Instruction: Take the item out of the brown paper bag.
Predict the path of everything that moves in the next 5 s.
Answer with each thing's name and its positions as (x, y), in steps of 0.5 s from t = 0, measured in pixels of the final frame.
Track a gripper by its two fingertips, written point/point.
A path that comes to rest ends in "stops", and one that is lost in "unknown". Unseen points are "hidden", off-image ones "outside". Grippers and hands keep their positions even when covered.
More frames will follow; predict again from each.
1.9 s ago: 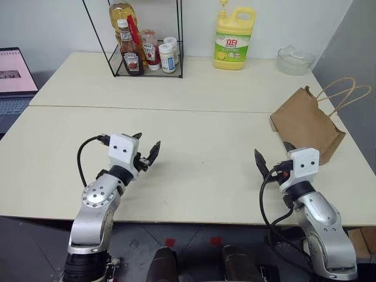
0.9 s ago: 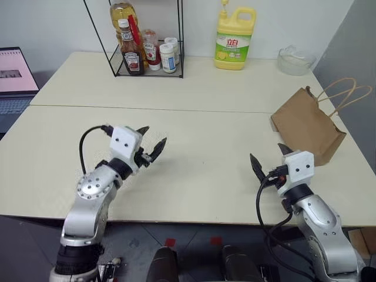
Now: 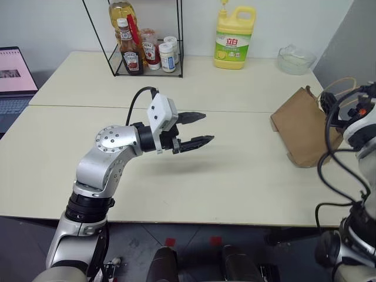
brown paper bag: (309, 125) (309, 125) (309, 125) (310, 125) (295, 116) (280, 107) (228, 105) (189, 110) stops
left gripper: (206, 116)/(214, 137) (204, 118)/(212, 139) (203, 117)/(211, 139) (203, 118)/(211, 139) (192, 124)/(201, 144) (180, 129)/(190, 148) (164, 137)/(177, 152) (155, 138)/(170, 151) (153, 139)/(168, 153) stops
right gripper: (323, 92)/(354, 99) (325, 99)/(348, 98) (338, 88)/(357, 89) (346, 86)/(349, 83) (321, 68)/(323, 65) (295, 50)/(298, 47) (233, 48)/(235, 45) (184, 57)/(186, 54) (179, 66)/(181, 63) (178, 67)/(183, 60) (177, 77)/(188, 58)

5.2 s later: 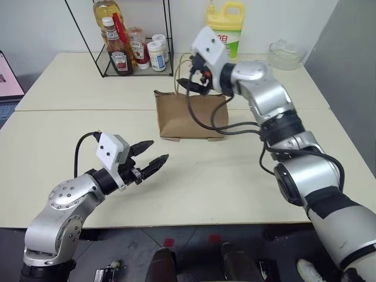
brown paper bag: (192, 112) (193, 111) (200, 110) (200, 110) (200, 115) (199, 122) (198, 135) (199, 155) stops
left gripper: (154, 142)/(169, 155) (158, 131)/(168, 140) (159, 87)/(160, 90) (165, 70)/(168, 74) (171, 87)/(173, 92) (173, 111)/(174, 115) (174, 139)/(173, 142) (178, 166)/(173, 173) (188, 168)/(178, 181) (191, 178)/(181, 189) (192, 185)/(185, 191)
right gripper: (176, 80)/(190, 57) (221, 119)/(234, 95) (230, 140)/(250, 119) (239, 137)/(261, 118) (240, 145)/(261, 125) (239, 157)/(259, 134) (238, 166)/(256, 142) (233, 176)/(249, 150) (227, 189)/(241, 162) (229, 200)/(240, 172) (234, 217)/(240, 186)

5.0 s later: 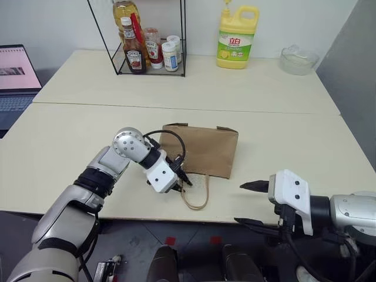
brown paper bag: (199, 155) (199, 151) (199, 148) (200, 148) (200, 148) (201, 145) (202, 143) (202, 141) (203, 140) stops
left gripper: (192, 185)/(185, 192) (203, 170)/(201, 173) (210, 156)/(209, 159) (208, 150)/(208, 153) (206, 145)/(207, 148) (208, 121)/(208, 124) (209, 105)/(209, 107) (210, 89)/(210, 91) (214, 95)/(214, 97) (216, 99)/(216, 101) (214, 94)/(214, 97)
right gripper: (234, 219)/(240, 187) (230, 229)/(231, 195) (224, 231)/(222, 201) (216, 219)/(214, 201) (208, 207)/(207, 201) (209, 205)/(208, 202) (211, 206)/(210, 202) (212, 206)/(211, 203) (211, 191)/(213, 176) (206, 171)/(211, 149) (194, 153)/(202, 136)

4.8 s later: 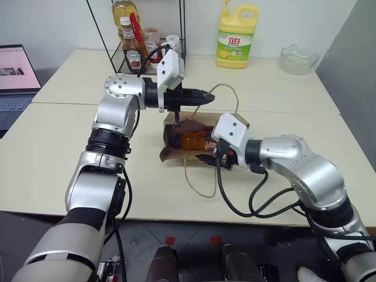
brown paper bag: (203, 137) (202, 136) (203, 136) (203, 140) (204, 142) (199, 141) (194, 140) (195, 140) (199, 142) stops
orange soda bottle with blue cap: (200, 141) (200, 140) (198, 141) hidden hidden hidden (188, 141) (216, 123) (265, 100) (297, 112) (291, 127)
left gripper: (214, 96)/(214, 99) (214, 92)/(214, 94) (215, 92)/(215, 95) (216, 92)/(216, 95) (217, 92)/(216, 95) (213, 92)/(212, 95) (209, 92)/(208, 95) (207, 93)/(206, 96) stops
right gripper: (195, 156)/(203, 139) (193, 151)/(200, 133) (193, 150)/(198, 132) (191, 154)/(194, 134) (189, 156)/(191, 136) (187, 155)/(190, 131) (184, 155)/(189, 127) (210, 135)/(219, 108) (255, 109)/(271, 85) (284, 119)/(303, 97) (271, 131)/(289, 106)

